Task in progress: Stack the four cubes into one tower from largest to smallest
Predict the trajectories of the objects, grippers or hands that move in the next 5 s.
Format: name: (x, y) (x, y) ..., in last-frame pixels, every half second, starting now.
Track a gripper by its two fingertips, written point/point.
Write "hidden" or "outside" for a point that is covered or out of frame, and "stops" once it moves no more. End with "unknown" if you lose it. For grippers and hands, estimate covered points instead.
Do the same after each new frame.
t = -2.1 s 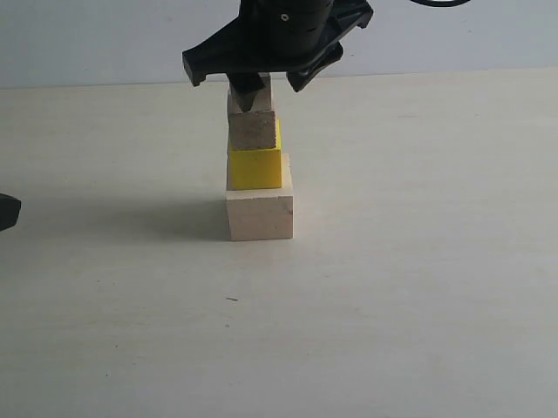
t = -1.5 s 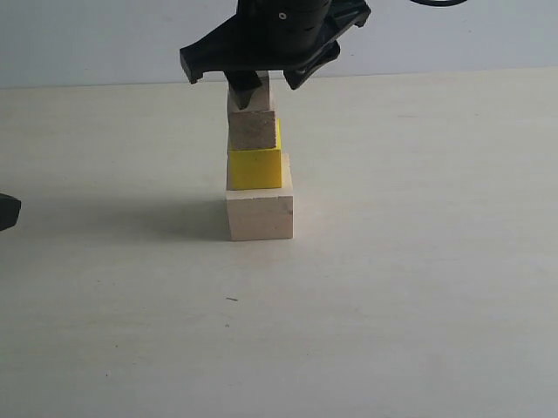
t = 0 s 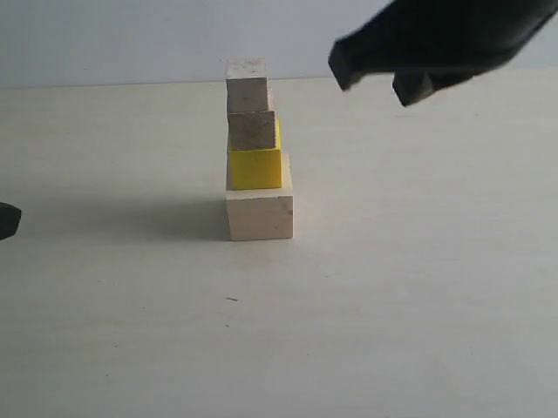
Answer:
robot's left gripper: (17, 219)/(18, 219) (19, 218)/(19, 219) (28, 239)/(28, 240) (42, 253)/(43, 253) (48, 252)/(49, 252) (55, 249)/(55, 250) (6, 177)/(7, 177) outside outside outside outside
robot's right gripper: (394, 98)/(394, 98) (437, 154)/(437, 153) (410, 91)/(411, 91) (439, 69)/(439, 69) stops

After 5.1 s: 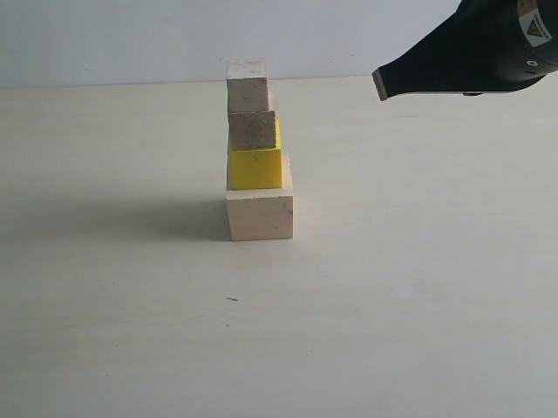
robot's right gripper: (436, 71)/(437, 70) (436, 71)/(437, 70) (436, 71)/(437, 70) (436, 71)/(437, 70) outside outside outside outside outside outside outside

